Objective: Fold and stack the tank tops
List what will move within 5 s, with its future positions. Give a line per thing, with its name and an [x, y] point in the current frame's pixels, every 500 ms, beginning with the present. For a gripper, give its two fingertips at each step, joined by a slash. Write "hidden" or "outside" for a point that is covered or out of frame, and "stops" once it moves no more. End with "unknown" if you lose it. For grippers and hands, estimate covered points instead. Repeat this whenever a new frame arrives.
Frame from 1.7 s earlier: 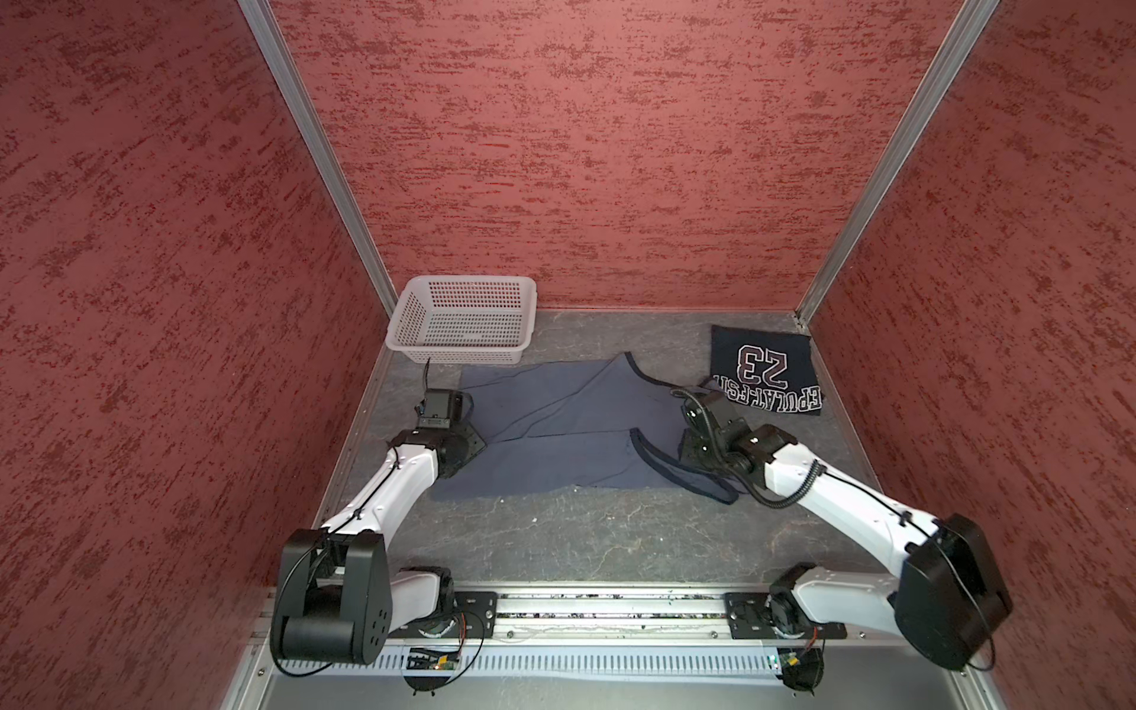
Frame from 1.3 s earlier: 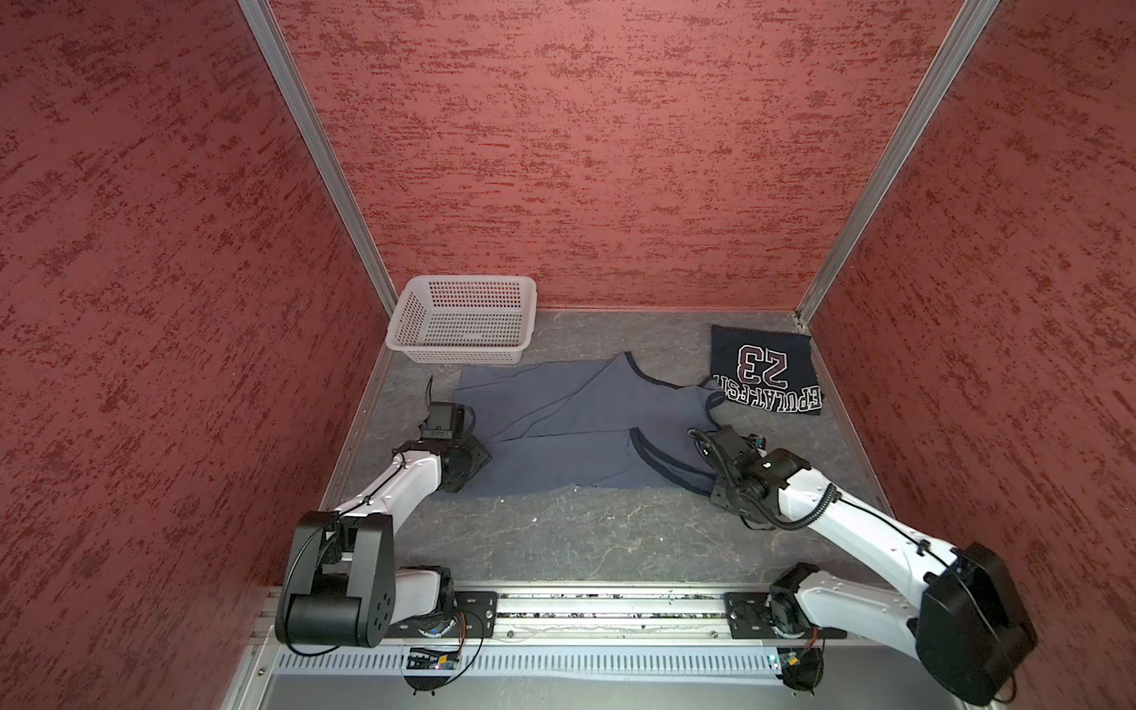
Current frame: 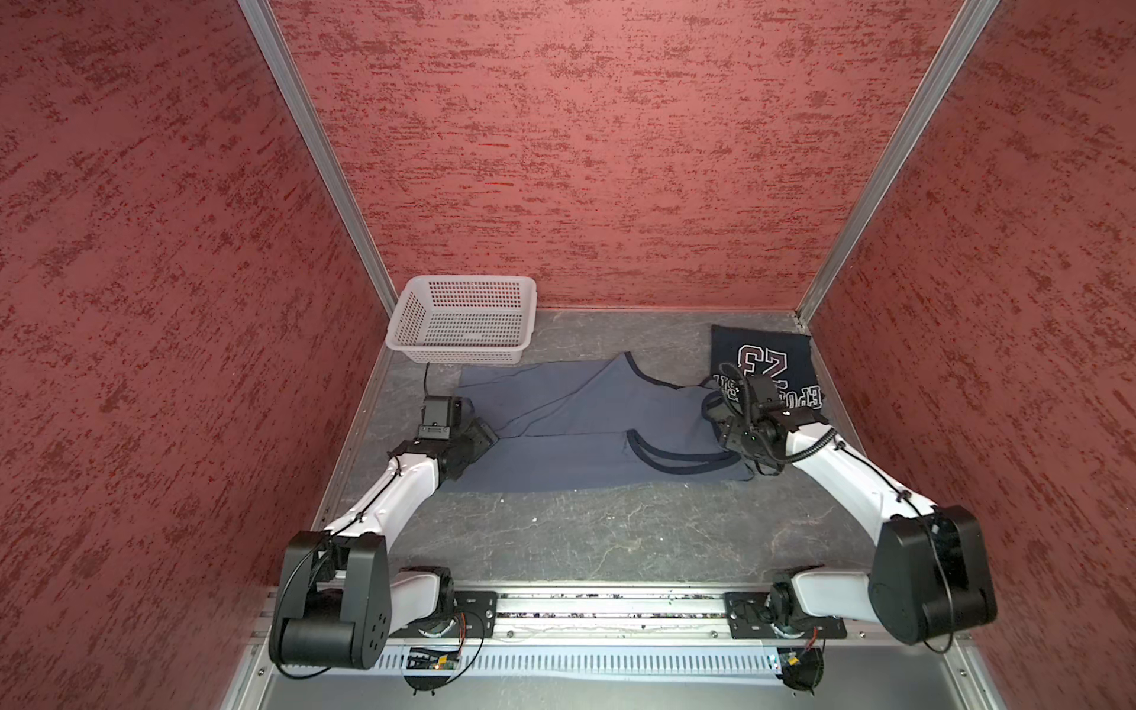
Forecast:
blue-grey tank top: [579, 430] [579, 430] [579, 430] [591, 448] [600, 461] stops
robot's left gripper: [467, 458]/[493, 434] [485, 457]/[514, 437] [504, 473]/[534, 456] [504, 502]/[536, 484] [480, 431]/[507, 409] [495, 396]/[515, 380] [497, 423]/[519, 405] [485, 455]/[509, 435] [465, 409]/[486, 389] [467, 402]/[485, 388] [473, 403]/[480, 398]
robot's right gripper: [729, 441]/[764, 453] [680, 426]/[715, 434] [642, 453]/[672, 455] [668, 481]/[697, 489] [678, 421]/[707, 431] [653, 385]/[679, 392] [649, 375]/[667, 380] [642, 382]/[652, 385] [637, 383]/[647, 385] stops

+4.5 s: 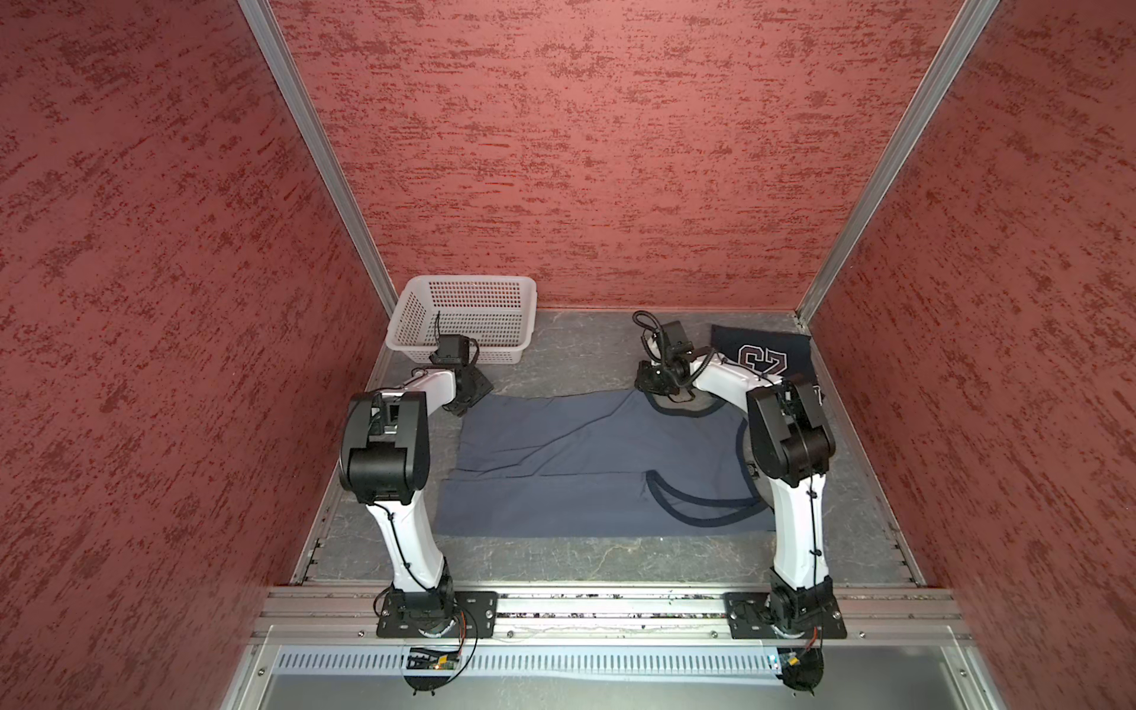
robot's left gripper: [467, 402]/[485, 388] [473, 403]/[480, 398] [474, 404]/[474, 404] [470, 389]/[470, 389] [459, 397]/[459, 397] [456, 421]/[456, 421] [447, 475]/[455, 462] [437, 458]/[454, 434] [457, 462]/[466, 451] [458, 429]/[458, 428] [441, 483]/[458, 461]
robot's right gripper: [636, 384]/[645, 386] [632, 387]/[640, 388] [631, 390]/[640, 391] [633, 390]/[635, 391] [640, 389]/[641, 389] [647, 423]/[648, 423] [648, 451]/[652, 451] [643, 441]/[663, 443] [641, 451]/[656, 454] [649, 439]/[650, 440] [648, 466]/[661, 467]

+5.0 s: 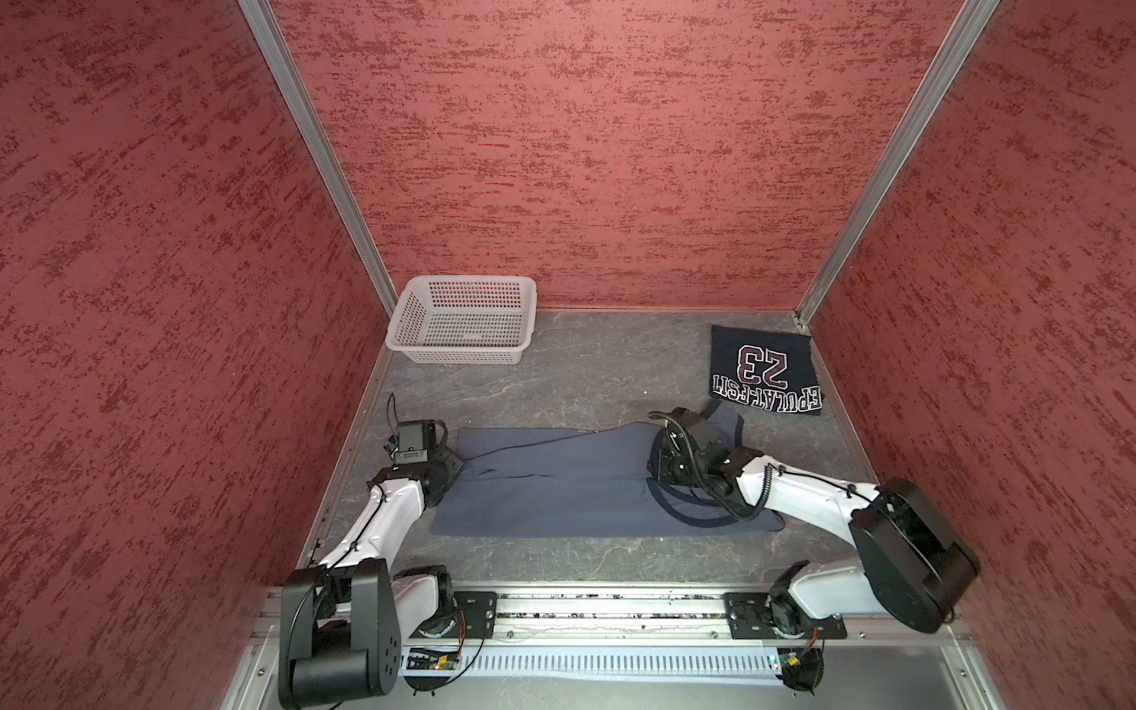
blue-grey tank top: [603, 481] [603, 481] [603, 481] [601, 481] [597, 481] [593, 483] [588, 484] [582, 482] [572, 471] [564, 459] [560, 451]
robot's left gripper: [441, 483]/[458, 461] [473, 426]/[499, 407] [512, 447]/[538, 432] [506, 442]/[530, 424] [494, 442]/[515, 421] [490, 445]/[512, 424] [482, 449]/[507, 428] [505, 440]/[536, 426] [505, 468]/[537, 455] [499, 468]/[529, 451] [496, 437]/[529, 420]
robot's right gripper: [648, 466]/[661, 467] [685, 408]/[709, 416] [705, 400]/[724, 408] [716, 406]/[718, 407] [738, 424]/[739, 425] [737, 445]/[742, 449] [726, 424]/[746, 439] [701, 432]/[728, 446] [668, 416]/[689, 422] [641, 366]/[659, 369] [643, 354]/[671, 355]

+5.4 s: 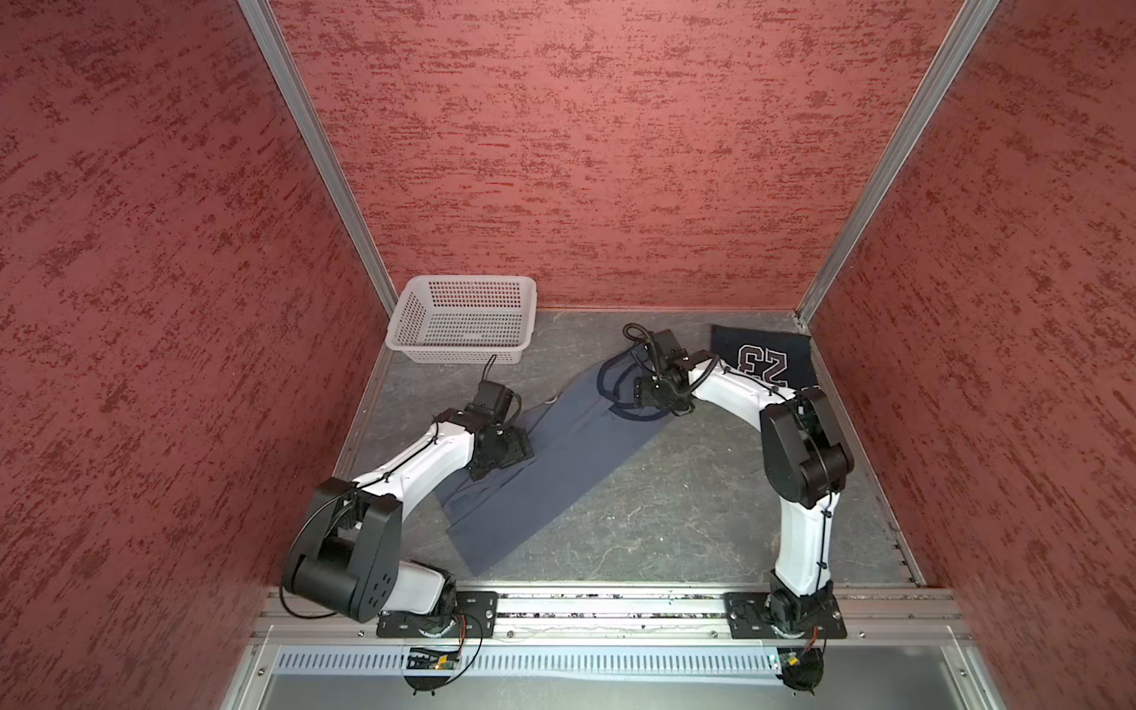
blue-grey tank top: [556, 453] [568, 448] [581, 446] [589, 445] [597, 445] [605, 444] [610, 443] [612, 442] [612, 442] [617, 419] [619, 391]
robot's left gripper: [492, 468]/[527, 453] [515, 490]/[550, 477] [568, 491]/[605, 482] [528, 513]/[563, 506] [566, 533]/[594, 533] [606, 510]/[645, 519] [535, 522]/[570, 516] [542, 553]/[568, 549] [551, 550]/[565, 549] [571, 506]/[573, 506] [589, 411]/[591, 410]
robot's right gripper: [639, 400]/[668, 402] [638, 381]/[661, 383] [633, 363]/[658, 362] [641, 386]/[670, 388] [631, 410]/[652, 411] [650, 401]/[677, 403] [645, 498]/[672, 502] [642, 556]/[662, 560] [641, 561]/[649, 563] [651, 516]/[651, 516] [668, 407]/[668, 407]

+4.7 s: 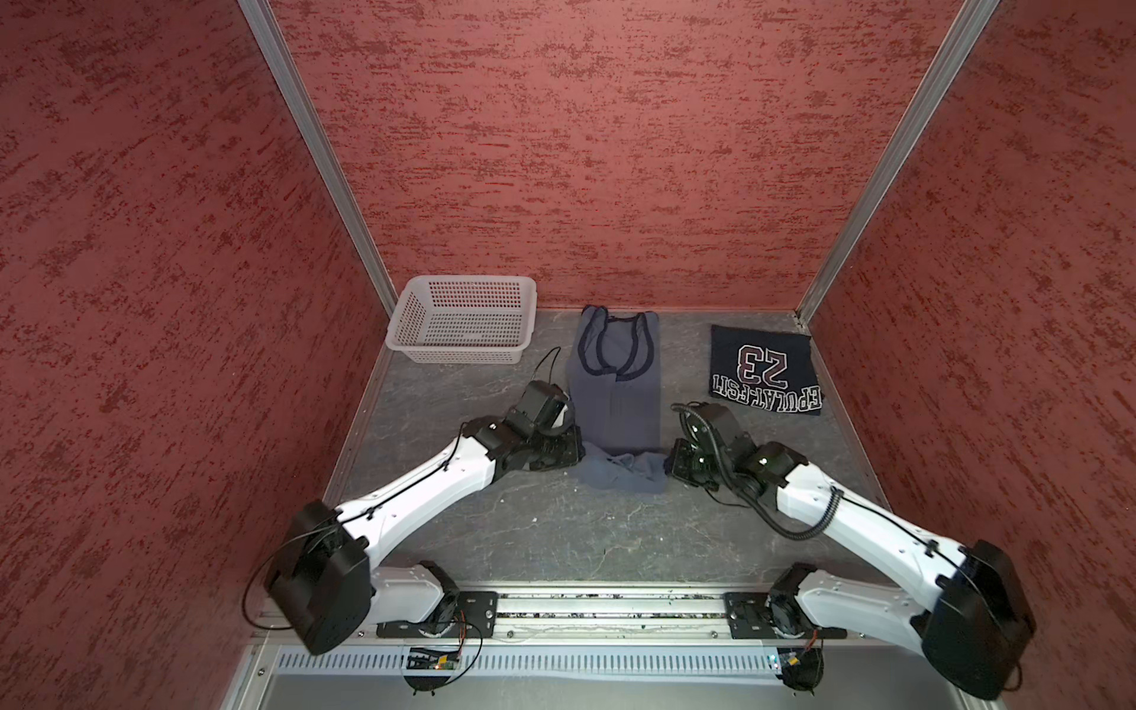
blue-grey tank top: [619, 403] [619, 383] [619, 377] [619, 375] [619, 374] [618, 373] [618, 373] [621, 379] [627, 398] [635, 415] [635, 410]
robot's left gripper: [582, 454]/[584, 454] [587, 395]/[591, 393] [584, 376]/[589, 374] [578, 370]/[587, 364] [562, 397]/[590, 388] [569, 442]/[593, 432] [581, 444]/[596, 437] [588, 439]/[588, 438] [587, 445]/[588, 445] [588, 407]/[589, 407] [582, 381]/[586, 378]
robot's right gripper: [664, 465]/[665, 465] [669, 385]/[670, 385] [657, 365]/[658, 366] [656, 362]/[666, 365] [668, 384]/[692, 391] [665, 417]/[685, 425] [663, 419]/[679, 427] [668, 431]/[668, 431] [687, 433]/[688, 433] [693, 379]/[693, 379] [672, 354]/[673, 354]

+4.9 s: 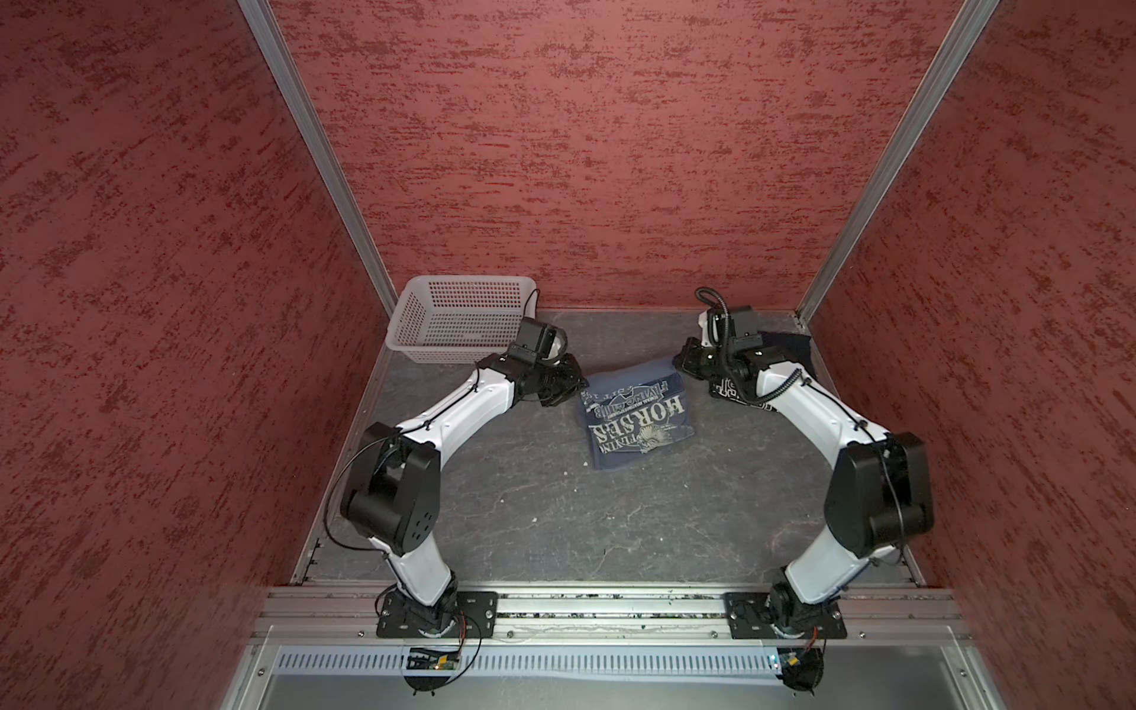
blue-grey tank top: [635, 412] [632, 401] [635, 401] [637, 401] [639, 401] [650, 392] [709, 361] [722, 379] [677, 392] [677, 380] [692, 362]
folded navy number 23 tank top: [765, 369] [765, 369] [765, 369] [765, 369] [765, 369] [765, 369] [765, 369] [764, 369] [714, 375] [697, 377] [692, 378]
robot's left gripper: [585, 386]/[587, 384] [566, 371]/[580, 357] [565, 393]/[596, 376] [578, 420]/[608, 401] [600, 411]/[613, 402] [625, 388]/[628, 386] [683, 342]/[686, 340] [698, 375]/[701, 374] [646, 392]/[649, 391] [637, 362]/[640, 361] [660, 356]/[664, 355]
robot's right gripper: [675, 360]/[676, 360] [654, 329]/[666, 333] [663, 356]/[689, 363] [658, 381]/[686, 388] [655, 389]/[673, 394] [673, 382]/[675, 383] [747, 343]/[749, 344] [760, 385]/[762, 386] [709, 391]/[711, 392] [702, 355]/[704, 356] [730, 355]/[732, 357]

